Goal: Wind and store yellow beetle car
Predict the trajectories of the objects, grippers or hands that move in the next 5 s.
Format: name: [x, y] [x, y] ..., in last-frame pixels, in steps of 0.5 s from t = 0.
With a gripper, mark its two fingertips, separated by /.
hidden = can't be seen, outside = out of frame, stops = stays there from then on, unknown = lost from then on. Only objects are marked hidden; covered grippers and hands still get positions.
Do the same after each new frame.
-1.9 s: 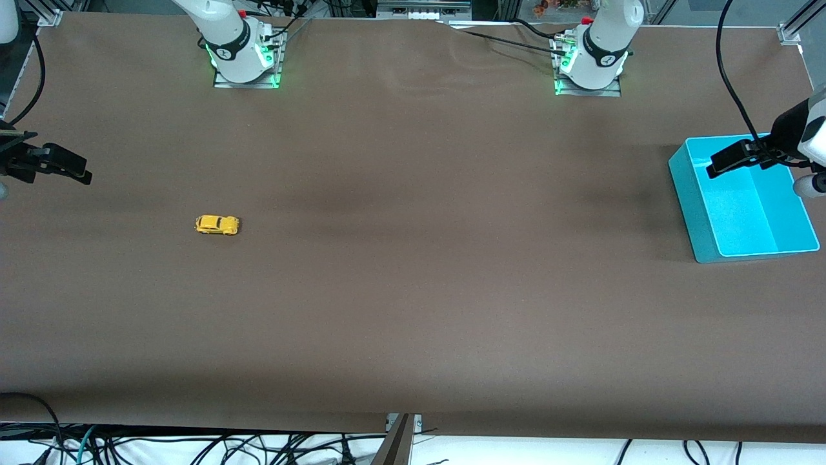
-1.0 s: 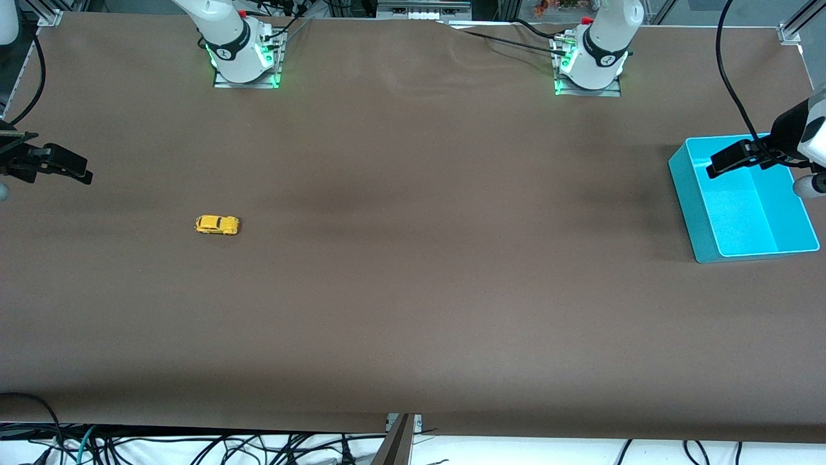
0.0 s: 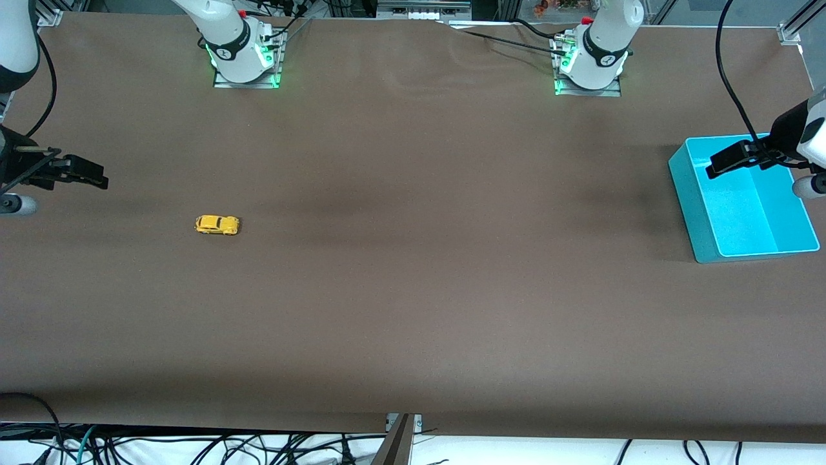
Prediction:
yellow beetle toy car: [217, 225] [217, 225] [217, 225] [217, 225] [217, 225] [217, 225] [217, 225] [217, 225] [217, 225] [214, 225] [187, 224]
robot's right gripper: [55, 185]/[104, 184] [82, 198]/[124, 177] [130, 217]/[158, 185] [163, 225]/[179, 191] [184, 229]/[196, 197] [199, 229]/[209, 201] [207, 233]/[214, 207] [211, 234]/[216, 214] [212, 231]/[215, 218] [209, 231]/[213, 218] [181, 230]/[185, 216]

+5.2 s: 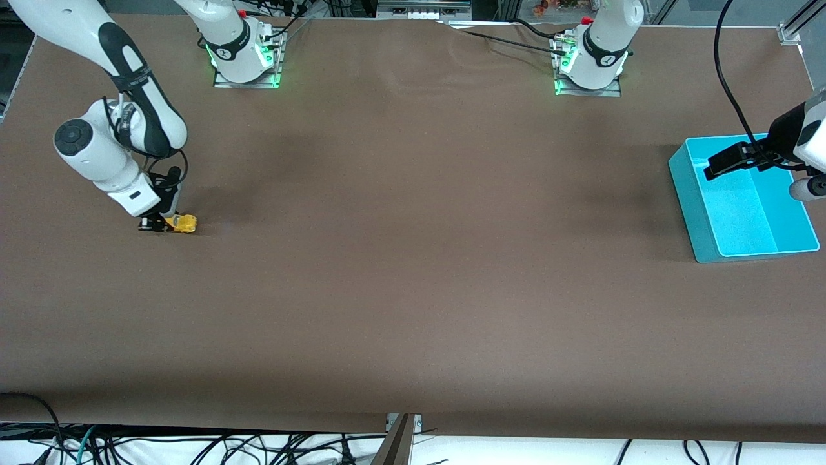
yellow beetle toy car: [176, 223] [161, 222] [194, 223] [309, 228] [478, 235] [607, 239] [667, 240] stops
robot's left gripper: [709, 174]/[756, 166] [709, 174]/[756, 166] [708, 174]/[755, 166] [708, 174]/[755, 166] [708, 174]/[755, 166] [708, 174]/[755, 166] [710, 175]/[758, 167] [717, 180]/[765, 172] [714, 184]/[762, 176] [704, 219]/[744, 206] [677, 232]/[702, 207]
robot's right gripper: [170, 229]/[174, 215] [153, 228]/[157, 214] [157, 236]/[163, 210] [141, 246]/[148, 214] [115, 256]/[126, 221] [90, 262]/[114, 226] [85, 250]/[123, 222] [85, 224]/[130, 212] [84, 213]/[130, 206] [40, 200]/[90, 196] [60, 176]/[114, 170]

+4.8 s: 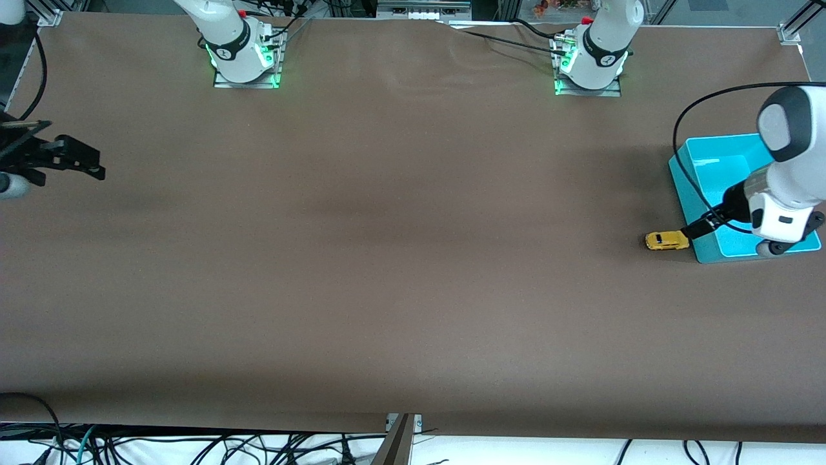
yellow beetle toy car: [667, 240] [667, 240] [667, 240] [667, 240] [679, 242] [692, 244] [704, 246] [717, 229] [729, 209] [741, 189] [735, 182]
robot's left gripper: [685, 232]/[715, 211] [672, 242]/[684, 212] [666, 254]/[669, 222] [670, 257]/[669, 226] [670, 251]/[669, 235] [678, 257]/[676, 242] [708, 258]/[706, 241] [770, 222]/[769, 204] [768, 209]/[768, 193] [747, 197]/[745, 182] [735, 180]/[733, 165]
robot's right gripper: [46, 181]/[100, 175] [62, 168]/[115, 164] stops

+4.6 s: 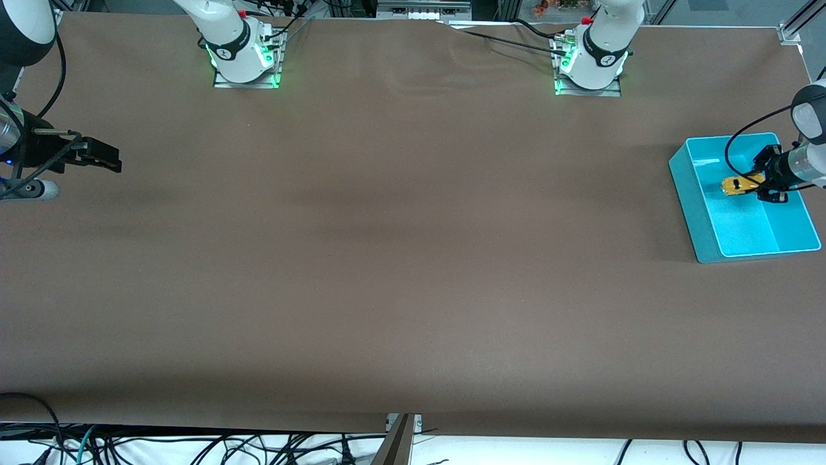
yellow beetle toy car: [743, 185] [733, 181] [723, 178] [715, 176] stops
robot's left gripper: [748, 191]/[746, 176] [733, 178]/[730, 164] [726, 175]/[723, 161] [727, 186]/[721, 160] [758, 190]/[753, 156] [757, 199]/[760, 161] [748, 210]/[759, 168] [724, 205]/[749, 169] [725, 196]/[763, 172] [711, 202]/[754, 182] [704, 201]/[748, 184]

